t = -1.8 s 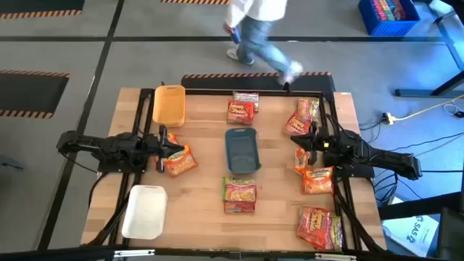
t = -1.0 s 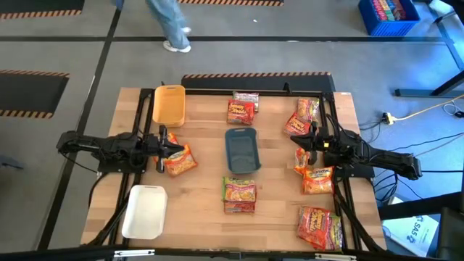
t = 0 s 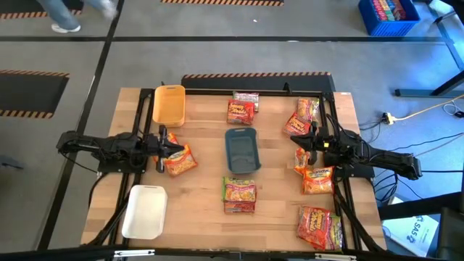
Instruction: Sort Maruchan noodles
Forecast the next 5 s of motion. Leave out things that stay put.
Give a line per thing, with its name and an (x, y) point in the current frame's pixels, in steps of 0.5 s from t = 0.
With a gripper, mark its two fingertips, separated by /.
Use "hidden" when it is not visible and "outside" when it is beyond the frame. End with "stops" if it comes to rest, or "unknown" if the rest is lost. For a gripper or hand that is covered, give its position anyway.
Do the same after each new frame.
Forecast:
robot's left gripper: (184, 148)/(184, 148) (177, 139)/(177, 140) (180, 139)/(180, 139) (209, 144)/(209, 144) (225, 143)/(225, 143) (229, 149)/(229, 156) (226, 165)/(225, 171) (223, 180)/(224, 185) (222, 185)/(224, 190) (225, 183)/(227, 188) (222, 189)/(225, 193)
robot's right gripper: (291, 138)/(291, 138) (291, 138)/(291, 138) (292, 131)/(292, 131) (292, 133)/(292, 133) (292, 136)/(292, 136) (293, 145)/(293, 145) (291, 155)/(291, 155) (287, 171)/(287, 171) (281, 186)/(281, 186) (279, 187)/(279, 187) (266, 196)/(266, 196)

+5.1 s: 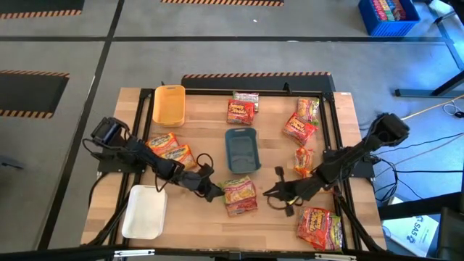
green and pink Maruchan packet: (238, 190) (237, 190) (236, 190) (238, 191) (241, 192) (241, 193) (241, 192) (243, 194) (246, 187) (246, 183) (246, 182)
robot's left gripper: (221, 191)/(224, 195) (218, 195)/(222, 198) (223, 195)/(227, 199) (230, 192)/(233, 196) (233, 191)/(236, 196) (235, 193)/(237, 196) (235, 192)/(237, 196) (235, 194)/(236, 199) (238, 186)/(239, 192) (239, 182)/(240, 188) (238, 180)/(239, 188)
robot's right gripper: (263, 194)/(263, 194) (255, 187)/(255, 187) (252, 191)/(252, 191) (251, 194)/(251, 194) (248, 197)/(248, 197) (248, 196)/(248, 196) (252, 201)/(252, 201) (256, 195)/(255, 188) (248, 194)/(247, 177) (246, 190)/(244, 177) (245, 185)/(244, 182)

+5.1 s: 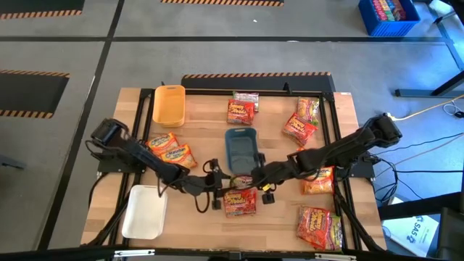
green and pink Maruchan packet: (246, 182) (243, 152) (244, 130) (242, 135) stops
robot's left gripper: (236, 179)/(236, 186) (223, 175)/(224, 183) (225, 178)/(225, 185) (225, 177)/(226, 184) (225, 177)/(226, 184) (225, 177)/(226, 184) (225, 177)/(226, 184) (226, 177)/(227, 184) (230, 178)/(231, 185) (234, 184)/(235, 191) (231, 179)/(233, 186)
robot's right gripper: (245, 184)/(245, 181) (244, 153)/(244, 150) (242, 136)/(242, 134) (239, 142)/(238, 139) (237, 144)/(237, 142) (238, 143)/(237, 138) (239, 138)/(238, 129) (252, 148)/(251, 139) (271, 184)/(270, 174) (275, 182)/(275, 173) (277, 135)/(281, 127)

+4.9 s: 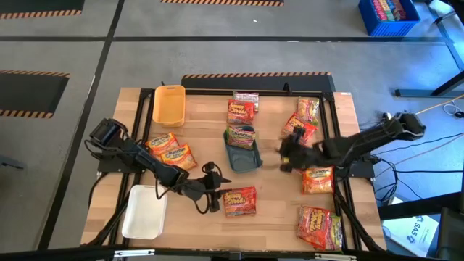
robot's left gripper: (232, 182)/(233, 189) (231, 177)/(233, 184) (236, 171)/(236, 178) stops
robot's right gripper: (275, 147)/(278, 138) (291, 109)/(297, 104) (299, 105)/(309, 99) (301, 109)/(310, 104) (300, 112)/(308, 106) (300, 112)/(304, 109) (302, 109)/(302, 109) (302, 106)/(302, 106) (297, 103)/(297, 103) (296, 109)/(304, 103) (292, 110)/(304, 102)

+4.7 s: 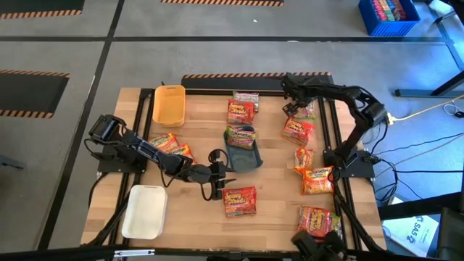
green and pink Maruchan packet: (304, 109) (306, 108) (307, 108) (307, 108) (308, 107) (307, 106) (300, 108) (286, 112) (272, 115) (273, 118) (276, 118)
robot's right gripper: (295, 109)/(306, 101) (289, 112)/(301, 104) (295, 113)/(307, 104) (296, 113)/(308, 104) (299, 109)/(305, 105) (300, 108)/(304, 105) (292, 111)/(295, 108) (277, 119)/(280, 116) (271, 127)/(275, 119) (271, 126)/(279, 114) (270, 128)/(279, 116)

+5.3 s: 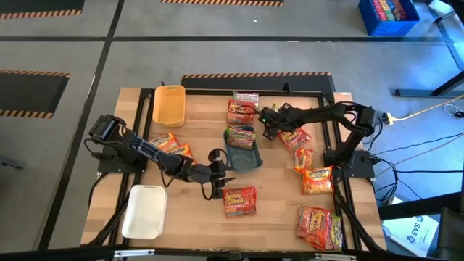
green and pink Maruchan packet: (277, 117) (278, 116) (280, 116) (282, 115) (271, 138) (268, 144) stops
robot's right gripper: (272, 125)/(280, 115) (275, 121)/(279, 116) (276, 120)/(279, 116) (280, 119)/(284, 114) (276, 130)/(279, 124) (277, 138)/(279, 132) (275, 140)/(277, 136) (280, 148)/(283, 144) (285, 134)/(289, 130) (276, 141)/(282, 135) (270, 147)/(276, 142)

